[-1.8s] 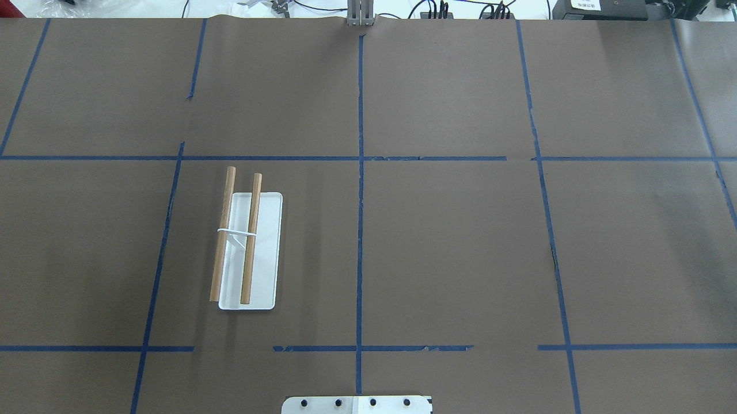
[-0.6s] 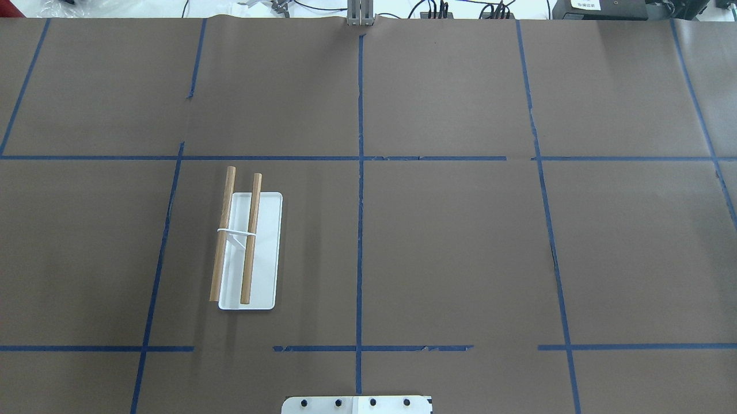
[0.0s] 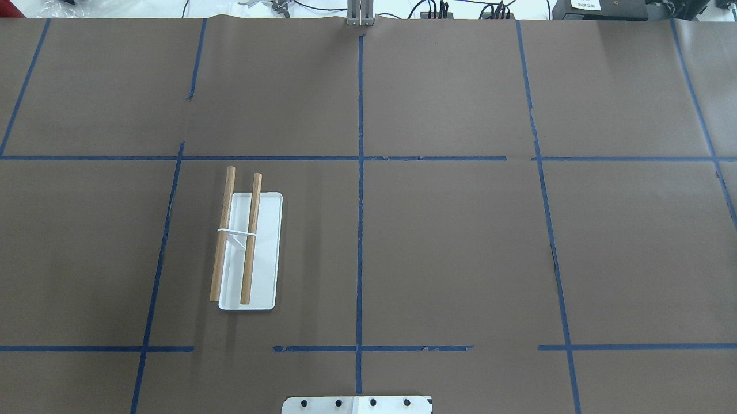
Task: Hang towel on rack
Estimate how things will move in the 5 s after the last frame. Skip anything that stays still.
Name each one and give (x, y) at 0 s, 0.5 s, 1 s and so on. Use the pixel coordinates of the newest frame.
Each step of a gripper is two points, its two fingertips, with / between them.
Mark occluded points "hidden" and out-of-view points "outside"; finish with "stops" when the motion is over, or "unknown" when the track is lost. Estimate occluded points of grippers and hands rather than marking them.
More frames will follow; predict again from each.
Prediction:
purple towel: hidden hidden hidden hidden hidden hidden (727, 201) (642, 169) (499, 172) (436, 181) (373, 191)
robot's left gripper: outside outside outside outside outside outside outside outside (6, 114)/(43, 113) (128, 125)/(166, 99) (220, 149)/(260, 110)
robot's right gripper: outside outside outside outside outside outside outside (673, 160)/(675, 160) (507, 163)/(510, 164) (411, 175)/(413, 177) (374, 185)/(377, 187)

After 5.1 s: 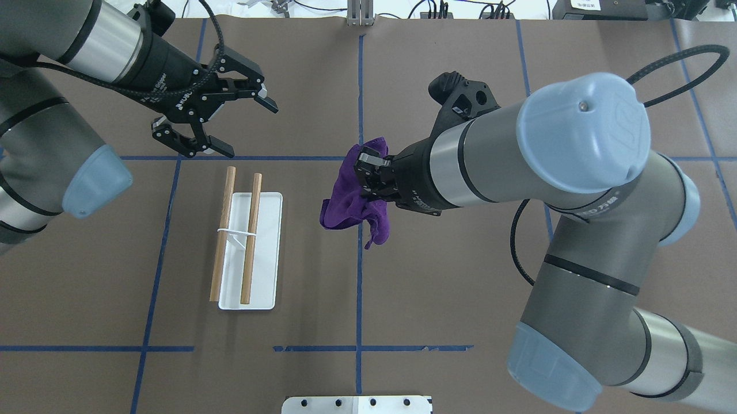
purple towel: (356, 193) (348, 182) (350, 168) (351, 164) (351, 166) (347, 169) (345, 170) (348, 168) (348, 165) stops
robot's left gripper: (234, 152)/(274, 112) (275, 182)/(312, 139) (296, 195)/(329, 155) (302, 193)/(333, 156) (304, 192)/(334, 156) (311, 188)/(339, 154) (318, 183)/(335, 163) (320, 183)/(337, 163) (321, 186)/(342, 162) (326, 188)/(342, 169) (334, 180)/(335, 179)
robot's right gripper: (366, 189)/(368, 191) (354, 182)/(356, 183) (350, 162)/(352, 164) (349, 162)/(352, 163) (351, 166)/(354, 167) (349, 171)/(352, 173) (348, 173)/(350, 174) (351, 172)/(354, 173) (350, 171)/(353, 172) (350, 167)/(353, 168) (350, 164)/(353, 165)

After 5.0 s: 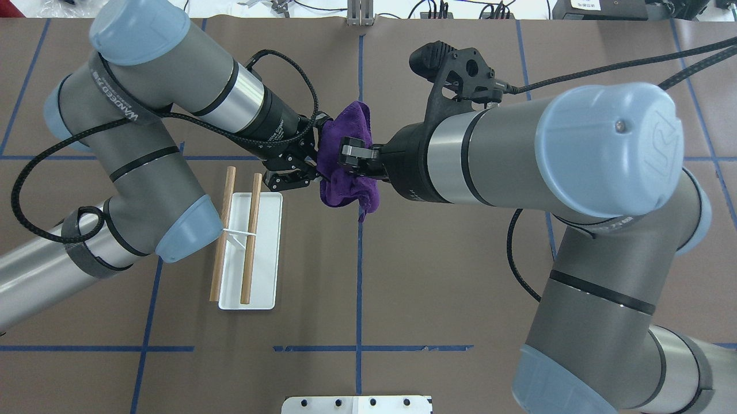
purple towel: (348, 160) (348, 182) (317, 193) (285, 205) (254, 218) (231, 222) (217, 222) (218, 222) (231, 226) (240, 229) (240, 229)
robot's left gripper: (334, 180)/(335, 179) (330, 180)/(331, 179) (305, 171)/(306, 170) (268, 189)/(269, 188) (219, 206)/(220, 205) (177, 212)/(179, 211) (151, 212)/(152, 212) (155, 211)/(157, 210) (149, 213)/(167, 204) (104, 187)/(153, 171) outside/(47, 129)
robot's right gripper: (350, 164)/(353, 165) (358, 153)/(386, 161) (375, 153)/(430, 169) (399, 151)/(452, 168) (420, 153)/(472, 169) (439, 150)/(489, 167) (444, 151)/(494, 167) (480, 161)/(529, 177) (497, 159)/(546, 176) (559, 146)/(610, 159) (675, 134)/(726, 135)

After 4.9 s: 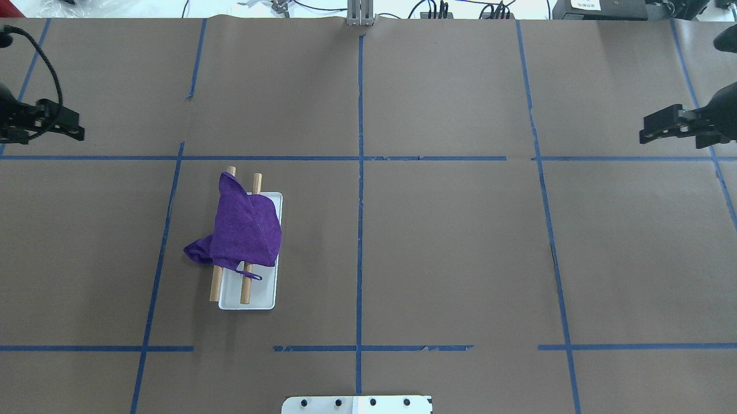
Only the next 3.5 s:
robot's left gripper: (29, 139)/(81, 136) outside outside outside outside outside stops
robot's right gripper: (641, 137)/(693, 141) outside outside outside outside stops

